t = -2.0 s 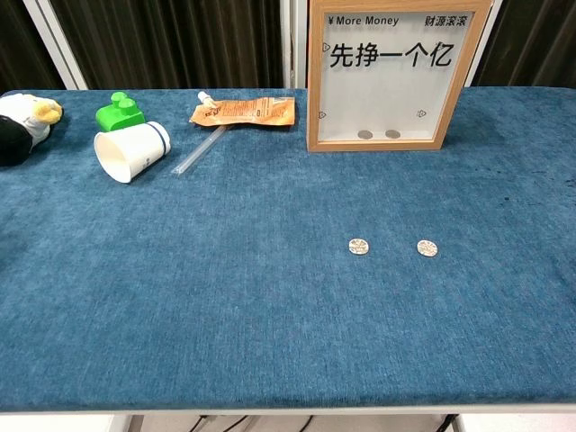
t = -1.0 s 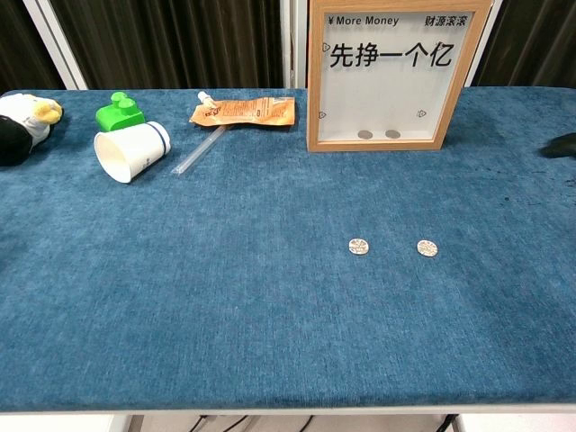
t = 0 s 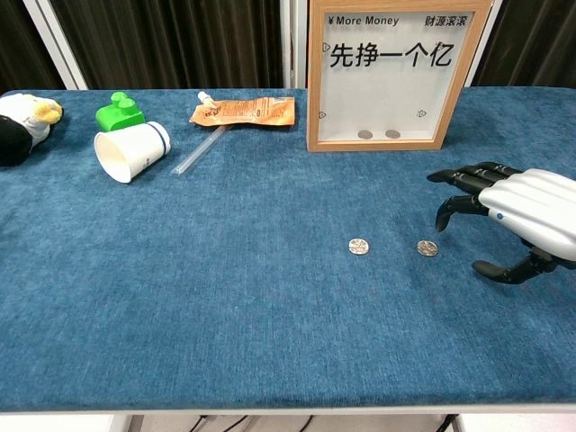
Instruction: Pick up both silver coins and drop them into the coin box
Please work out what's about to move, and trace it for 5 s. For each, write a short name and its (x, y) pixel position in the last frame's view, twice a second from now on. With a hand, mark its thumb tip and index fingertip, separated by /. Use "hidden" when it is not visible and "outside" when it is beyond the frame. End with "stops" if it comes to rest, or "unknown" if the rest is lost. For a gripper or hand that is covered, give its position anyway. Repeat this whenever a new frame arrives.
silver coin: (428, 248) (428, 248) (428, 248) (430, 246) (438, 253) (438, 254) (436, 252) (436, 250) (443, 225) hidden hidden
white and black robot hand: (474, 266)/(439, 229) (456, 273)/(423, 236) (449, 269)/(419, 241) (446, 265)/(424, 246) (439, 258)/(433, 250) (435, 255)/(425, 241) (435, 253)/(422, 237) (435, 251)/(431, 243) (444, 227)/(440, 222) outside outside

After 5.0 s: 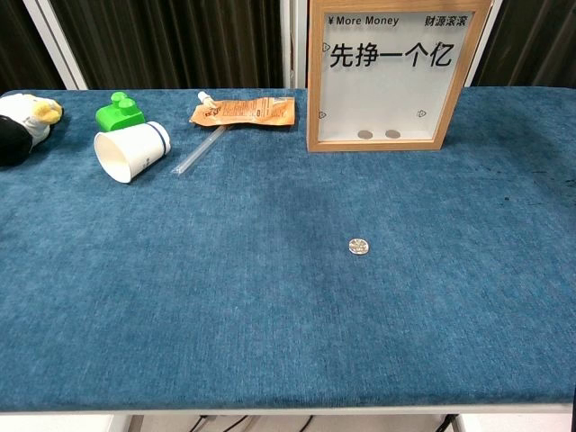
white and black robot hand: outside outside outside outside outside outside (429, 142)/(386, 98) (409, 238)/(374, 212) (388, 253)/(360, 233) (380, 257)/(354, 237) (376, 259)/(351, 241)

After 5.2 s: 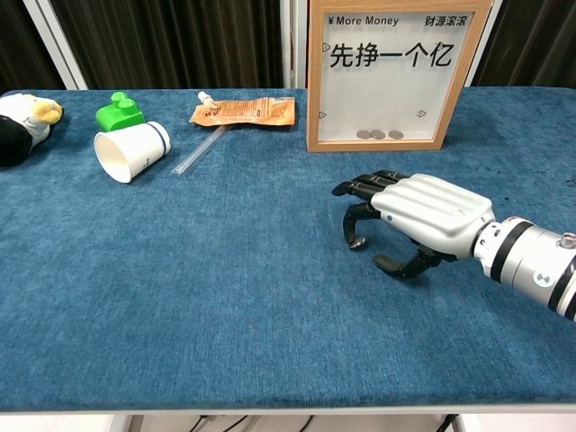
silver coin: (357, 244) (368, 249) (373, 249) (373, 248) (372, 194) hidden hidden hidden hidden hidden hidden
white and black robot hand: (375, 260)/(351, 243) (370, 253)/(364, 248) (372, 250)/(362, 242) (373, 249)/(369, 243) (374, 196)/(370, 190) outside outside outside outside outside outside

